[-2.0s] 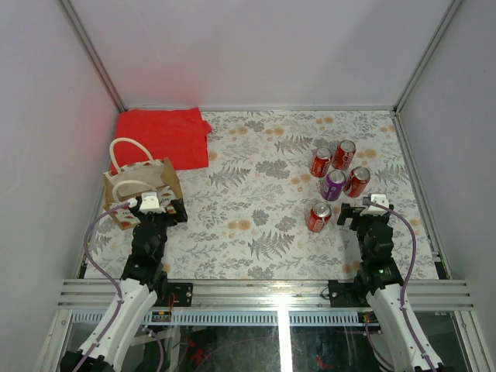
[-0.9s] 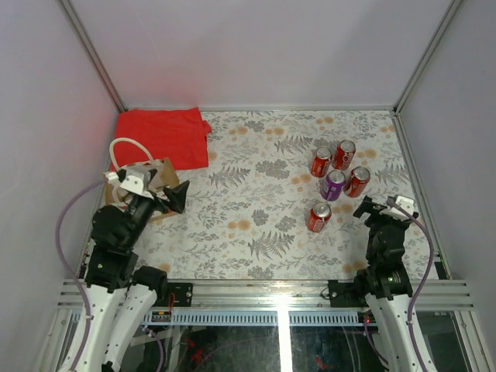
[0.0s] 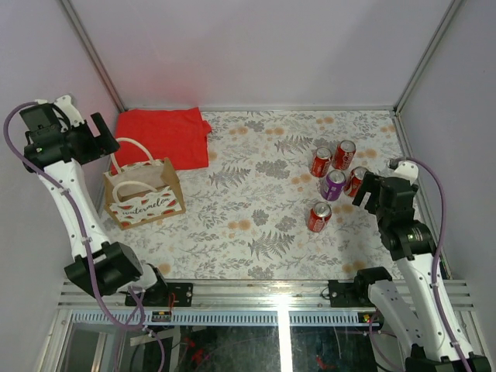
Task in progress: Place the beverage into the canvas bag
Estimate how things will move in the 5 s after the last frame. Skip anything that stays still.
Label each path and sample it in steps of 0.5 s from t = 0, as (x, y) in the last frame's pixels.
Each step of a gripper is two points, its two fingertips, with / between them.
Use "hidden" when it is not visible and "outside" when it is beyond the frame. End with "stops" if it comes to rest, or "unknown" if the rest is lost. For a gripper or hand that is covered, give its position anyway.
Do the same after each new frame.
canvas bag with watermelon print: (144, 192) (144, 192) (144, 192) (166, 178) (202, 181) (234, 192) (242, 207) (246, 211) (250, 209) stops
robot's left gripper: (89, 155)/(116, 145) (95, 196)/(119, 185) (104, 201)/(117, 195) (130, 185)/(130, 185) (178, 175)/(179, 176) (208, 179)/(208, 179) (219, 187)/(219, 187) (232, 177)/(232, 179) (238, 142)/(246, 162) (189, 108)/(212, 116) (176, 149)/(199, 152)
robot's right gripper: (361, 190)/(388, 198) (358, 193)/(385, 201) (359, 194)/(385, 203) (359, 180)/(379, 187) (353, 166)/(367, 169) (336, 162)/(348, 164) (337, 170)/(349, 171) (340, 181)/(353, 182) (339, 183)/(356, 185) (328, 140)/(349, 141) (317, 140)/(336, 139)

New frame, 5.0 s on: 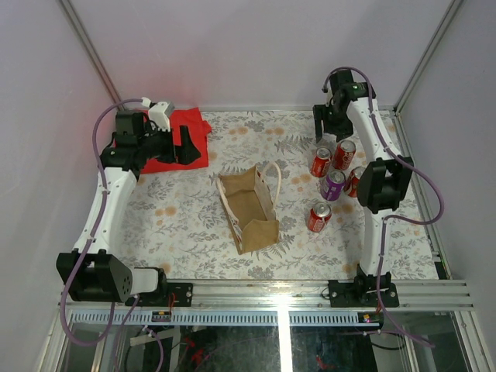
red cola can: (321, 162) (321, 162) (321, 162) (321, 162) (321, 160) (319, 145) (300, 123) (272, 136) (257, 158) (259, 165) (248, 176)
robot's left gripper: (176, 150)/(199, 153) (174, 155)/(198, 157) (174, 155)/(197, 158) (174, 156)/(197, 159) (174, 157)/(197, 160) (174, 158)/(197, 161) (174, 161)/(198, 163) (174, 162)/(197, 165) (174, 165)/(197, 168) stops
robot's right gripper: (317, 141)/(336, 141) (315, 153)/(334, 152) (311, 156)/(332, 155) (313, 159)/(333, 158) (314, 161)/(331, 160) (313, 144)/(332, 144) (293, 116)/(313, 118) (260, 135)/(280, 133) (249, 157)/(269, 151) (249, 163)/(269, 157) (237, 177)/(256, 168)

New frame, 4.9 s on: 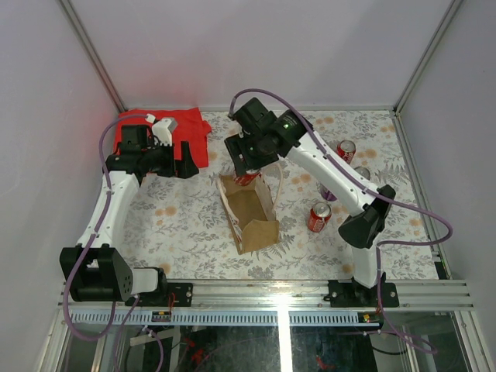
red cola can: (248, 174) (246, 188) (242, 194) (240, 195) (239, 197) (237, 198) (236, 198) (233, 197) stops
robot's left gripper: (174, 167)/(197, 170) (174, 169)/(197, 173) (174, 171)/(197, 174) (174, 172)/(197, 176) (175, 173)/(198, 177) (175, 174)/(198, 178) (175, 175)/(198, 179) (176, 177)/(198, 180) (176, 177)/(199, 180) (170, 174)/(194, 172) (168, 175)/(193, 174)
robot's right gripper: (238, 173)/(258, 165) (239, 191)/(258, 182) (234, 196)/(252, 187) (233, 196)/(250, 188) (231, 200)/(248, 192) (229, 200)/(246, 193) (229, 200)/(247, 192) (226, 197)/(249, 187) (227, 176)/(253, 166) (267, 121)/(295, 122) (332, 135)/(359, 141)

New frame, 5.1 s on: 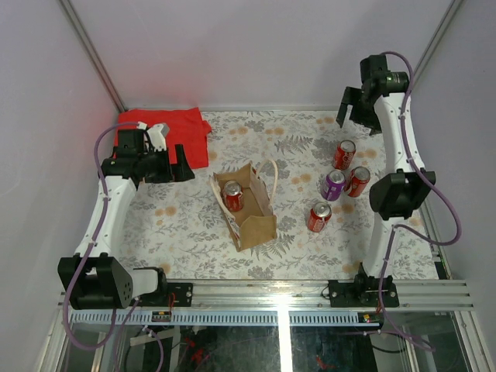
red cola can: (344, 155) (344, 155) (344, 155) (343, 155) (343, 154) (336, 113) (273, 123) (245, 165) (249, 178) (254, 189) (254, 193)
robot's right gripper: (342, 127)/(369, 133) (332, 141)/(357, 145) (337, 150)/(361, 154) (336, 154)/(354, 157) (335, 152)/(353, 156) (331, 109)/(349, 117) (269, 120)/(288, 123) (240, 165)/(260, 161) (246, 185)/(266, 179) (246, 189)/(265, 183) (246, 192)/(265, 185)

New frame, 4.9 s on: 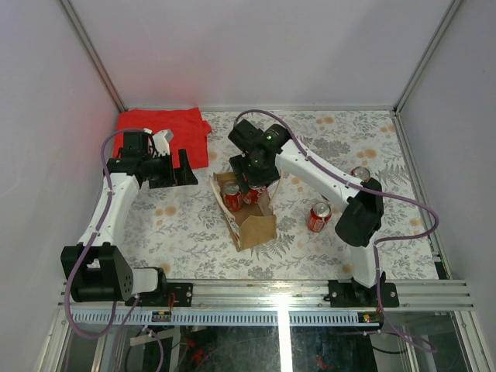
robot's right gripper: (246, 192)/(265, 185) (246, 198)/(264, 190) (247, 199)/(265, 191) (247, 202)/(265, 194) (248, 202)/(266, 194) (248, 202)/(266, 194) (246, 203)/(269, 192) (243, 195)/(267, 184) (241, 160)/(266, 151) (319, 140)/(344, 142) (310, 195)/(330, 195)

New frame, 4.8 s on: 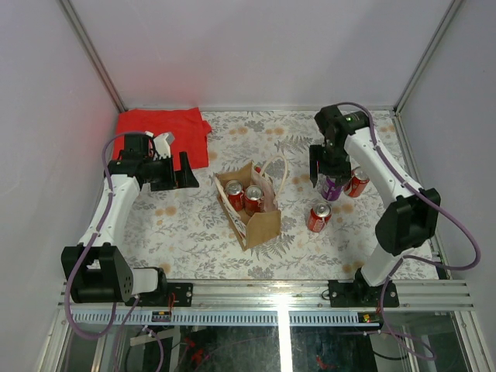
red cola can: (319, 217) (319, 217) (319, 217) (319, 217) (319, 217) (319, 217) (318, 213) (312, 143) (261, 153) (246, 196) (247, 203)
robot's right gripper: (314, 186)/(334, 187) (308, 201)/(327, 201) (309, 209)/(329, 209) (308, 204)/(328, 204) (311, 196)/(338, 196) (309, 212)/(333, 212) (310, 218)/(331, 218) (303, 140)/(325, 143) (255, 152)/(277, 149) (239, 198)/(259, 190) (236, 202)/(256, 194)

